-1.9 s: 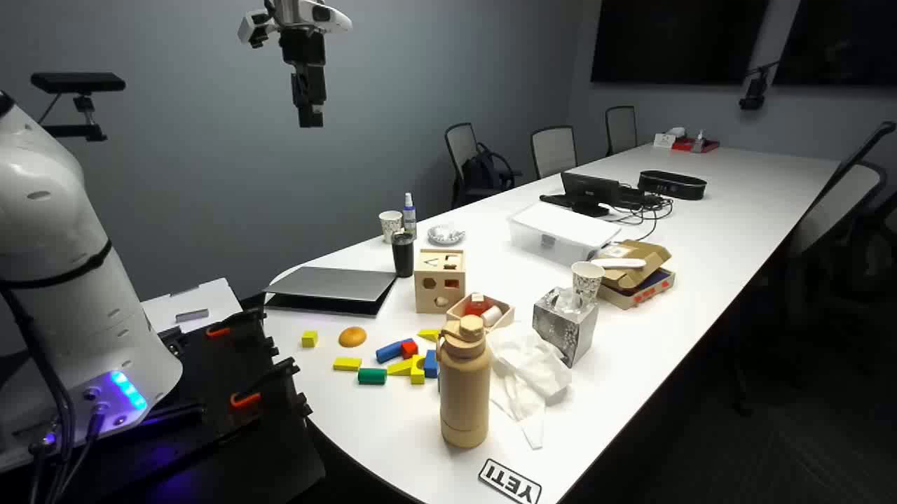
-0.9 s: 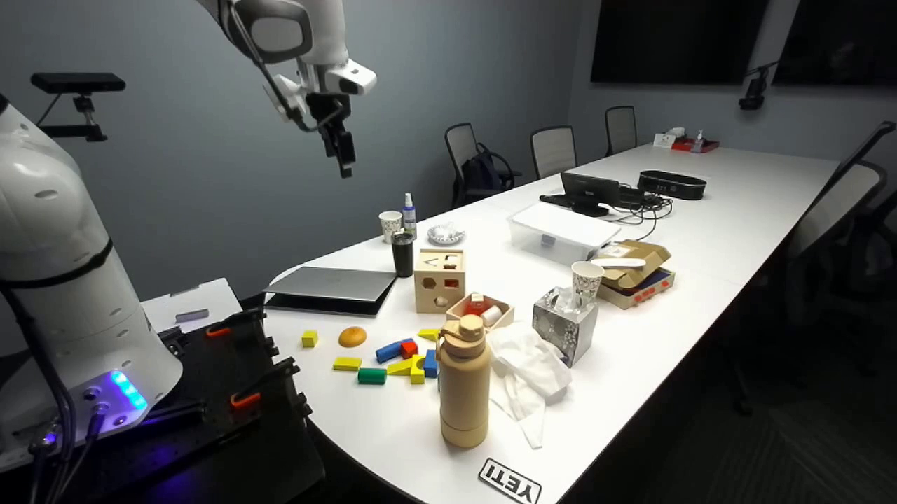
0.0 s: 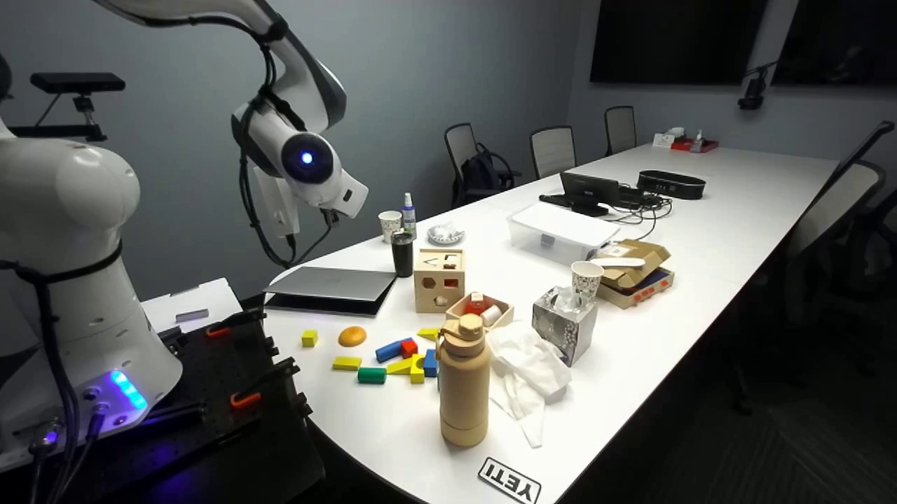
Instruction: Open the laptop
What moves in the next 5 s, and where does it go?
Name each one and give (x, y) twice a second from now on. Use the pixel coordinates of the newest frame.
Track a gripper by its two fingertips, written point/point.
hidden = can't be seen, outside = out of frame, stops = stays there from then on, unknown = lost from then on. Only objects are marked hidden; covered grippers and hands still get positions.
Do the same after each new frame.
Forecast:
gripper: (332, 218)/(319, 183) (321, 251)/(314, 216) (336, 291)/(334, 259) (371, 318)/(368, 288) (374, 317)/(371, 287) (376, 317)/(371, 286) (367, 302)/(361, 272) (362, 302)/(357, 272) (357, 305)/(353, 275) (358, 302)/(353, 272) (357, 295)/(349, 266)

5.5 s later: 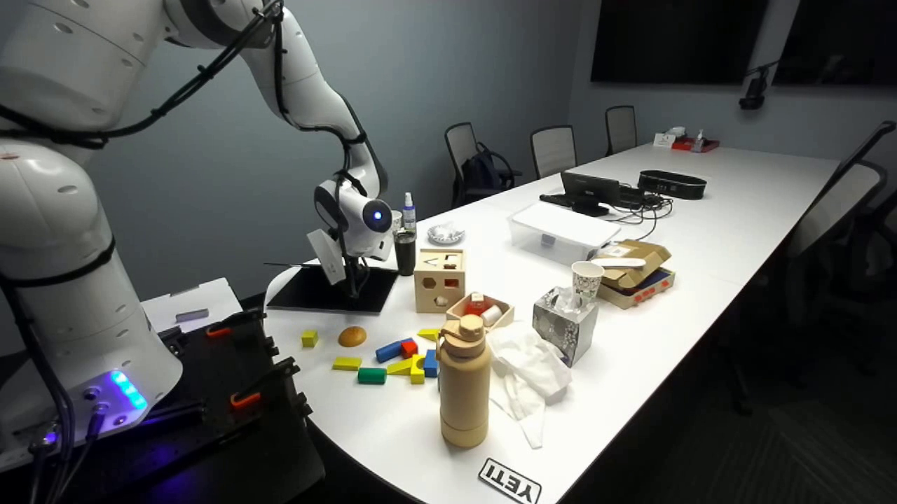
gray laptop: (332, 283) (334, 275) (335, 270) (336, 264) stops
gripper: (347, 273)/(333, 247) (349, 255)/(331, 231) (352, 241)/(332, 219) (357, 227)/(336, 207) (360, 228)/(339, 210) (364, 219)/(341, 203) (366, 220)/(343, 204) (368, 242)/(350, 231) (363, 261)/(359, 260) (368, 277)/(368, 277) (379, 282)/(379, 281)

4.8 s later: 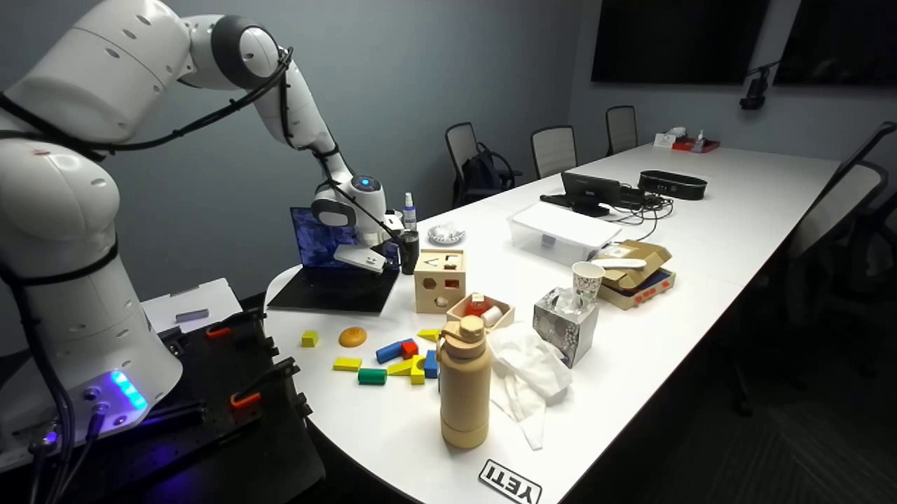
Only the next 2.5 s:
gripper: (376, 279)/(376, 278) (377, 285)/(377, 285) (377, 286)/(377, 286) (378, 285)/(378, 285) (379, 269)/(379, 269) (385, 244)/(383, 243)

